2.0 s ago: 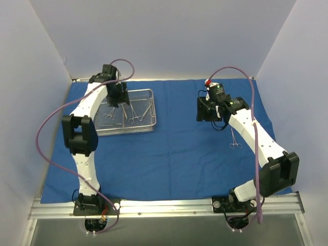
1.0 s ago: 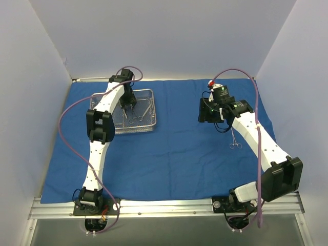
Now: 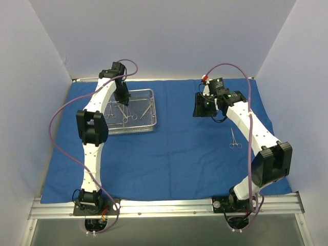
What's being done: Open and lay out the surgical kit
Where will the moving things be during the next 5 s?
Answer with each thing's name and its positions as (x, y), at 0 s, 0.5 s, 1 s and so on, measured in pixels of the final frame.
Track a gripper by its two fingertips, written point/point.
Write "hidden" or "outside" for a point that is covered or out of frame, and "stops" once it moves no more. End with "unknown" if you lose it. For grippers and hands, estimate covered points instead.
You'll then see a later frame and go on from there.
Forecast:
long steel forceps: (129, 111) (136, 107) (150, 109) (153, 106) (154, 104) (190, 110) (220, 141) stops
robot's left gripper: (127, 104)/(127, 104) (135, 99)/(136, 99) (150, 100)/(151, 100) (153, 98)/(153, 98) (153, 97)/(154, 96) (121, 107)/(135, 103) (112, 118)/(128, 116) (114, 119)/(130, 118) (113, 119)/(128, 116) (111, 122)/(126, 118) (110, 108)/(114, 107)
robot's right gripper: (193, 115)/(198, 115) (166, 106)/(170, 106) (154, 106)/(155, 106) (153, 109)/(153, 109) (152, 110)/(152, 110) (184, 109)/(185, 109) (218, 141)/(219, 141) (219, 142)/(221, 142) (218, 138)/(220, 138) (212, 135)/(222, 134) (173, 120)/(183, 119)

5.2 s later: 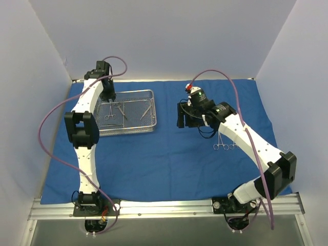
robot's left gripper: (109, 101)/(113, 100) (107, 106)/(113, 105) (107, 110)/(111, 110) (110, 110)/(110, 110) (107, 97)/(115, 95) (111, 106)/(117, 106) (109, 113)/(117, 112) (112, 113)/(112, 113) (110, 107)/(110, 107) (127, 105)/(127, 105) (132, 104)/(135, 103)
robot's right gripper: (177, 124)/(187, 123) (182, 125)/(192, 124) (186, 122)/(196, 122) (180, 116)/(190, 115) (168, 114)/(177, 114) (174, 115)/(182, 114) (180, 116)/(189, 116) (182, 115)/(190, 115) (179, 113)/(187, 114) (155, 106)/(161, 106) (150, 107)/(156, 107)

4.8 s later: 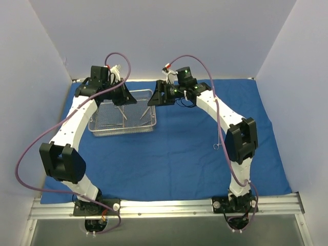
short steel forceps: hidden (139, 122) (139, 122) (139, 122) (139, 122) (139, 122) (139, 122) (138, 121) hidden hidden (151, 111)
robot's left gripper: (136, 101)/(136, 101) (134, 108)/(141, 107) (134, 119)/(142, 116) (138, 120)/(144, 111) (144, 124)/(148, 115) (146, 128)/(148, 120) (147, 124)/(147, 123) (141, 117)/(141, 116) (141, 107)/(142, 106) (141, 118)/(142, 118) (153, 121)/(154, 121)
robot's right gripper: (149, 104)/(155, 104) (168, 108)/(176, 109) (174, 109)/(182, 110) (177, 114)/(185, 115) (183, 115)/(190, 116) (183, 115)/(190, 115) (183, 115)/(190, 116) (182, 116)/(189, 116) (180, 112)/(187, 112) (172, 103)/(178, 104) (158, 101)/(162, 102)

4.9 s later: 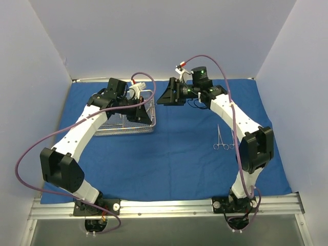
short steel forceps: (149, 113) (157, 107) (158, 104) (158, 103) (160, 100) (162, 98) (164, 96) (158, 97) (150, 112) (146, 128) (144, 143)
robot's left gripper: (151, 122)/(152, 122) (157, 117)/(157, 117) (158, 114)/(158, 114) (159, 114)/(159, 114) (155, 111)/(162, 110) (162, 111)/(168, 110) (164, 110)/(166, 110) (161, 110)/(161, 110) (150, 130)/(150, 130) (147, 156)/(147, 156) (147, 163)/(147, 163)
robot's right gripper: (158, 102)/(163, 103) (163, 98)/(167, 99) (158, 102)/(162, 102) (155, 103)/(155, 103) (159, 93)/(159, 93) (161, 94)/(162, 94) (161, 94)/(162, 94) (160, 96)/(167, 99) (167, 118)/(172, 111) (156, 138)/(153, 124) (144, 156)/(140, 150)

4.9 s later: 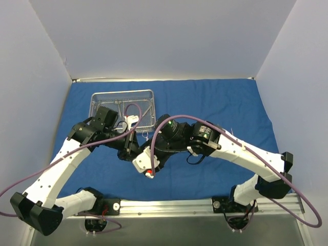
short steel forceps: (144, 142) (146, 146) (147, 147) hidden hidden hidden (240, 135) (238, 139) stops
robot's left gripper: (147, 162)/(147, 162) (148, 168)/(148, 168) (149, 171)/(149, 171) (147, 172)/(152, 170) (136, 159)/(141, 156) (124, 142)/(131, 139) (128, 145)/(135, 143) (130, 144)/(137, 142) stops
robot's right gripper: (144, 157)/(140, 150) (147, 156)/(143, 151) (147, 155)/(144, 152) (148, 155)/(147, 154) (161, 144)/(160, 142) (219, 123)/(220, 122) (237, 136)/(238, 135) (233, 140)/(235, 140) stops

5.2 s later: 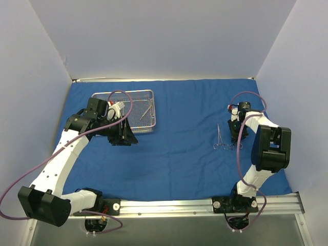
robot's left gripper: (131, 144)/(138, 141) (131, 144)/(138, 141) (131, 144)/(138, 141) (132, 143)/(139, 140) (131, 141)/(138, 139) (131, 141)/(138, 139) (131, 142)/(138, 139) (131, 142)/(138, 139) (130, 142)/(138, 139) (128, 123)/(137, 120) (120, 101)/(127, 99)
robot's right gripper: (232, 142)/(234, 141) (232, 142)/(234, 141) (231, 141)/(235, 141) (231, 127)/(237, 126) (228, 132)/(234, 131) (227, 134)/(233, 133) (230, 134)/(233, 133) (231, 133)/(233, 133) (230, 134)/(234, 133) (186, 104)/(197, 100) (182, 106)/(196, 106)

